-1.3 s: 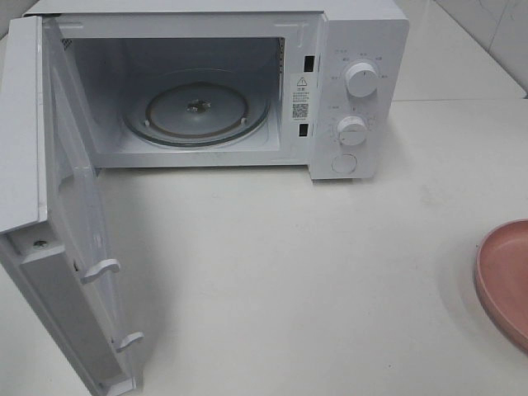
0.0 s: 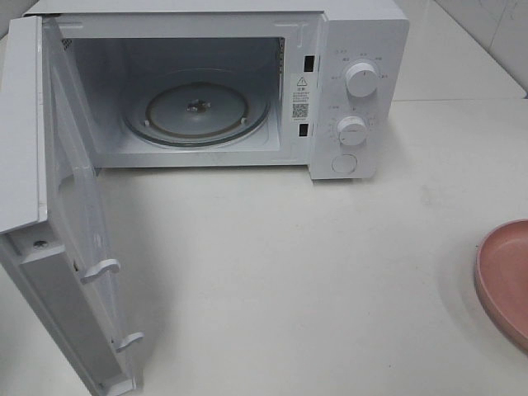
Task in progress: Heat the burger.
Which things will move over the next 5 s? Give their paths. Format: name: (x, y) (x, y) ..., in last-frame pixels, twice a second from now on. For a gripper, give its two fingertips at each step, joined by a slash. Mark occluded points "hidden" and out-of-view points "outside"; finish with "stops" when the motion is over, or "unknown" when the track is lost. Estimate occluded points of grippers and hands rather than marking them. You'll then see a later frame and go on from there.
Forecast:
white microwave door: (59, 206) (59, 206) (59, 206) (59, 206) (112, 181) (164, 147) (172, 124) (175, 105) (175, 100) stops
black robot gripper: outside outside outside outside (97, 157)/(91, 152) (135, 137)/(130, 131) (196, 110)/(189, 105) (251, 89)/(243, 85) (280, 84)/(272, 80) (279, 93)/(270, 89) (271, 156)/(262, 148)

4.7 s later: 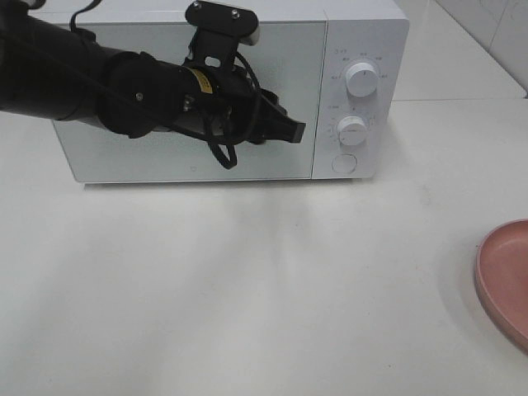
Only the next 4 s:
black robot gripper: (277, 101)/(269, 97) (267, 192)/(257, 183) (121, 189)/(46, 174) outside outside outside outside outside outside

